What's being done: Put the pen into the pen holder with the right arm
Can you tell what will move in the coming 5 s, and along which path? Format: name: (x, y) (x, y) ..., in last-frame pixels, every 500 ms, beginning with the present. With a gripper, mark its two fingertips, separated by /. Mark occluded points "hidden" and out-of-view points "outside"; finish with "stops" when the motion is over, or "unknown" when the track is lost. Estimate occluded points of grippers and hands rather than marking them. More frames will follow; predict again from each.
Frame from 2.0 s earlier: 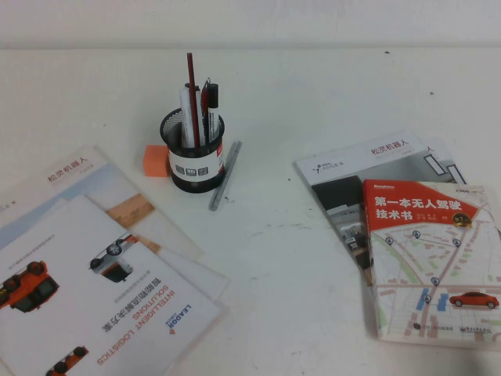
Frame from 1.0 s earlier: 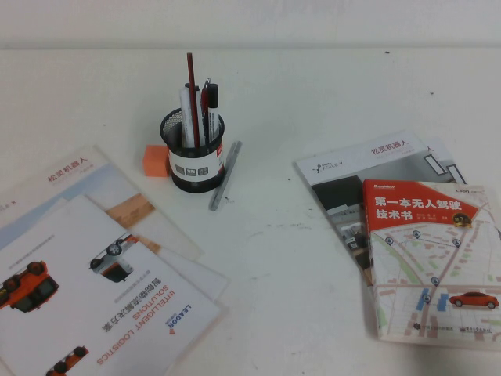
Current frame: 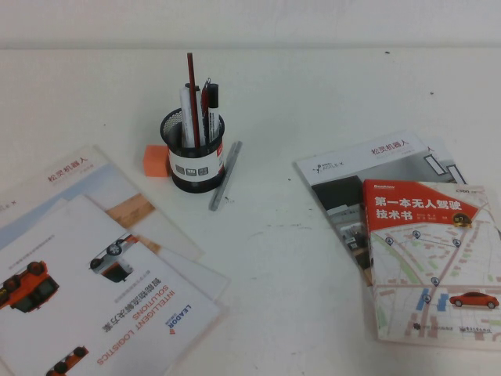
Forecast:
silver-gray pen: (225, 175) (225, 175) (225, 175) (225, 175) (225, 175) (225, 175) (227, 175) (240, 177) (266, 180) (276, 104) (237, 47)
robot's right gripper: outside (461, 162)/(461, 162) (346, 182)/(346, 182) (266, 182)/(271, 182) (207, 197)/(236, 193) (214, 197)/(237, 194) (212, 205)/(235, 203) (228, 203)/(233, 202) (232, 195)/(236, 195) (291, 172)/(296, 172) (230, 71)/(234, 70)

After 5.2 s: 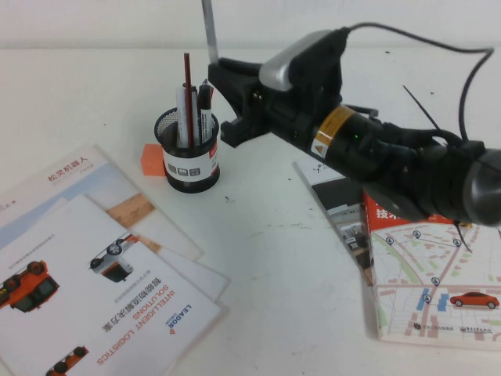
silver-gray pen: (211, 43) (180, 52) (171, 98) (172, 122) stops
robot's right gripper: (213, 69)/(217, 67) (180, 93)/(183, 91) (173, 108)/(178, 106) (164, 109)/(181, 100) (199, 51)/(200, 50) (331, 126)/(331, 126) (429, 168)/(429, 168) outside outside outside outside

